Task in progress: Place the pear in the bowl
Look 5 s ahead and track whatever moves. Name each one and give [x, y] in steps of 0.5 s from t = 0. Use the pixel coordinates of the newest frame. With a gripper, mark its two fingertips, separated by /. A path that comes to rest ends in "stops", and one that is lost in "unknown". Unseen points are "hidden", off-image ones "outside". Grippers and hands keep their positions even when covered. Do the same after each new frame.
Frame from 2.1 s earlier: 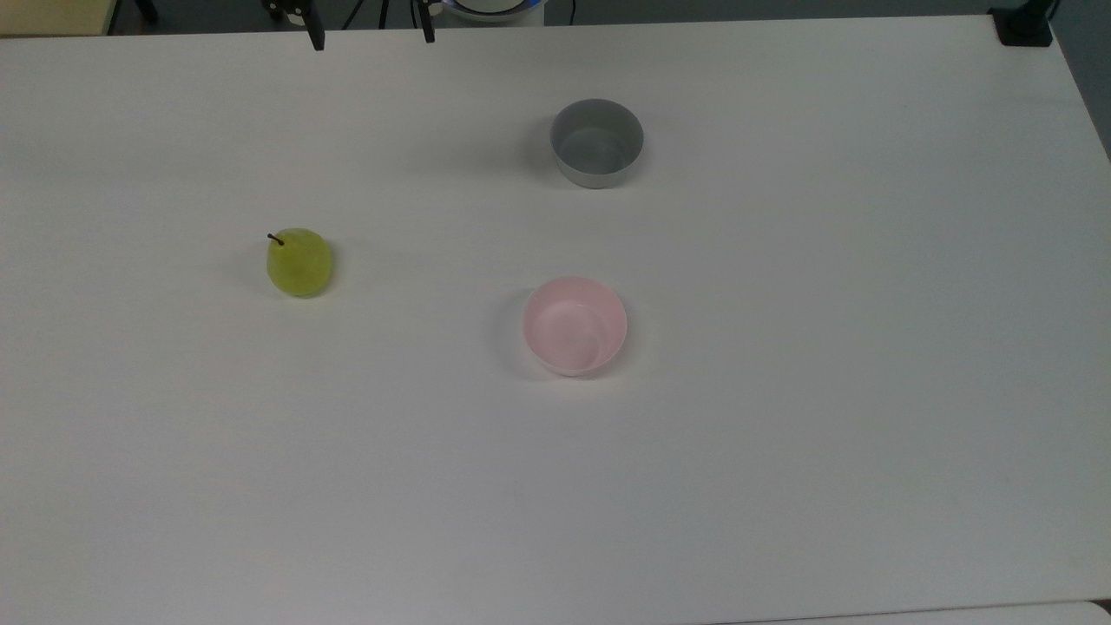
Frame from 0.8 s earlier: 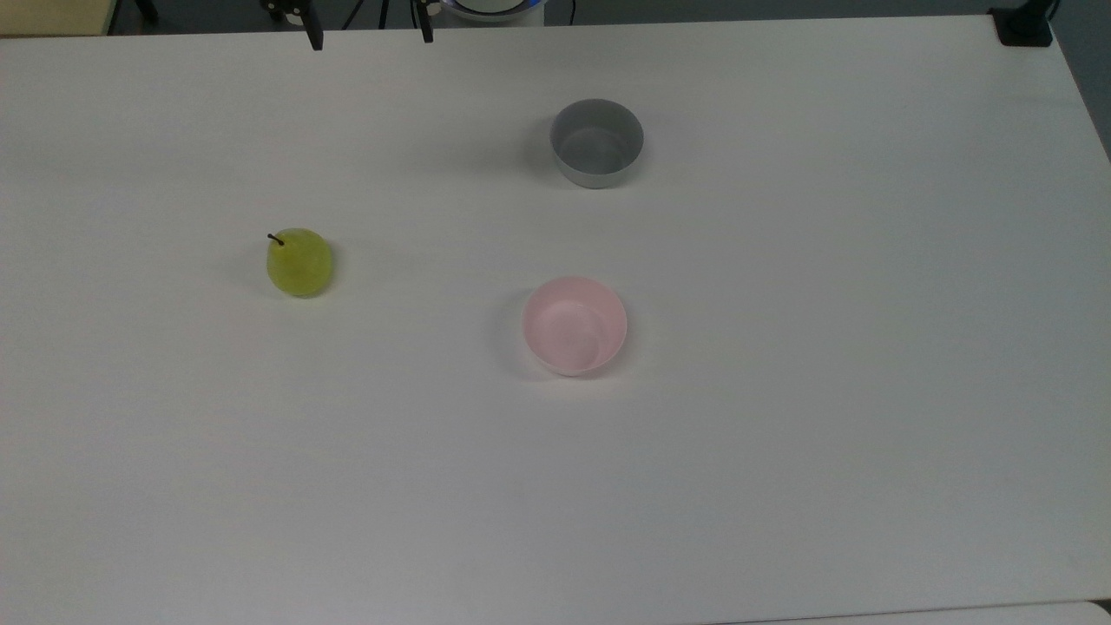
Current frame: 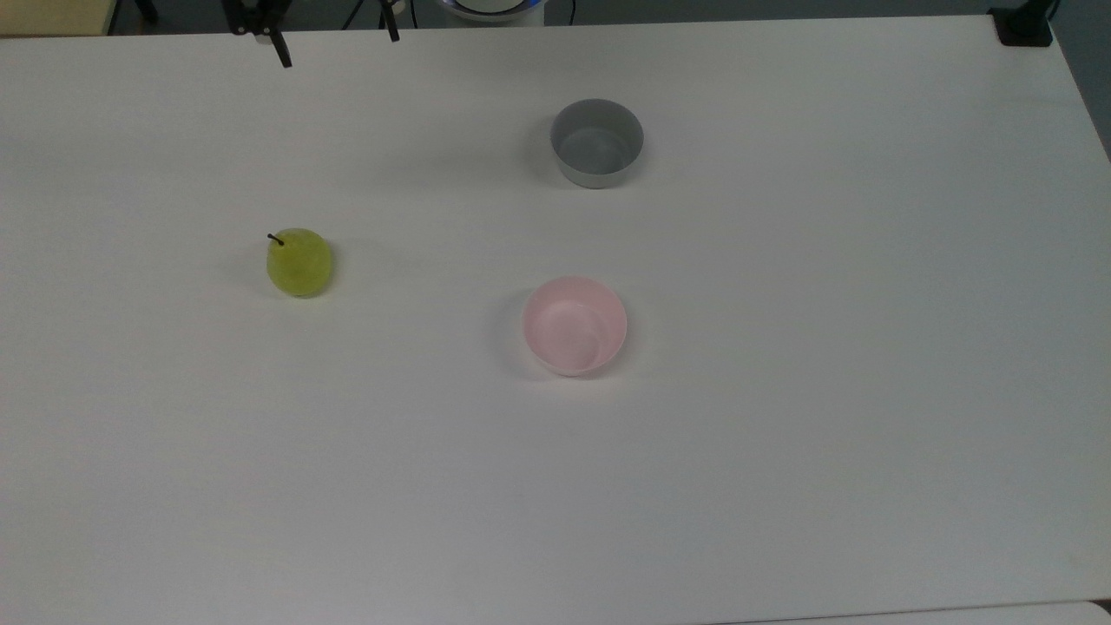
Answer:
green pear: [300, 262] [300, 262] [300, 262] [300, 262] [300, 262] [300, 262] [293, 256] [293, 201] [317, 137] [354, 90] [383, 75]
black two-finger gripper: [288, 66]/[396, 40] [250, 109]/[353, 86] [242, 170]/[339, 154] [245, 224]/[335, 209] [247, 252]/[333, 238] [255, 265]/[329, 253] [257, 259]/[321, 249] [257, 203]/[323, 196] [280, 139]/[350, 132] [315, 92]/[389, 84] [343, 78]/[418, 67]

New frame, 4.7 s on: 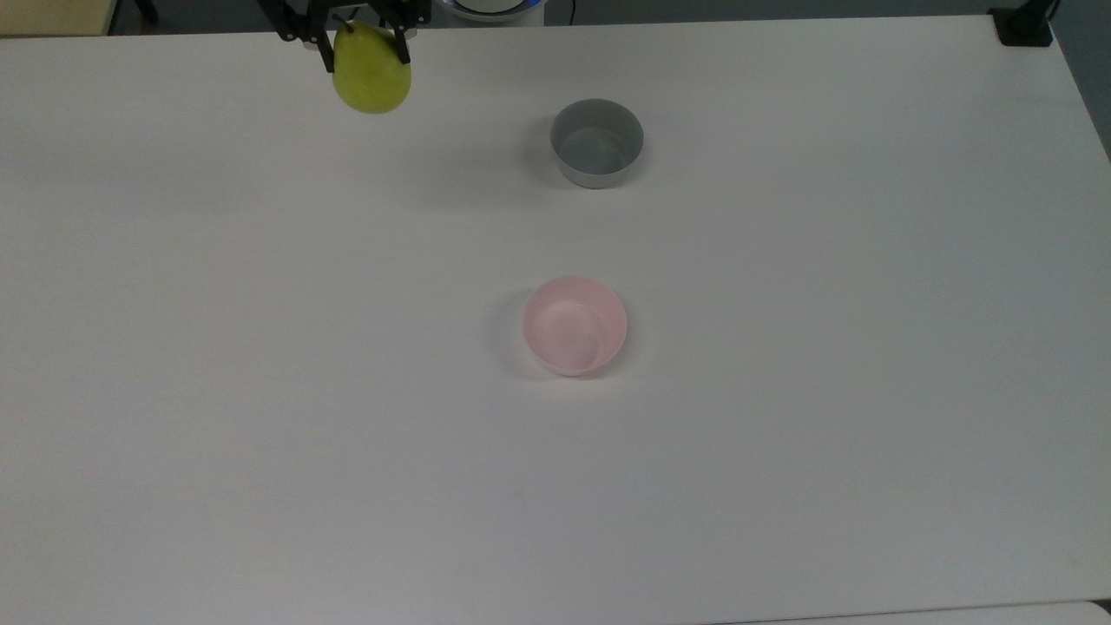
green pear: [370, 69] [394, 80] [495, 191] [541, 254] [565, 293] [574, 313] stops
black two-finger gripper: [330, 71]/[406, 62] [354, 83]/[428, 71] [459, 193]/[528, 184] [508, 256]/[573, 247] [535, 293]/[596, 284] [544, 315]/[604, 304] [538, 316]/[610, 303] [526, 310]/[612, 296] [464, 202]/[560, 194] [392, 87]/[496, 86] outside

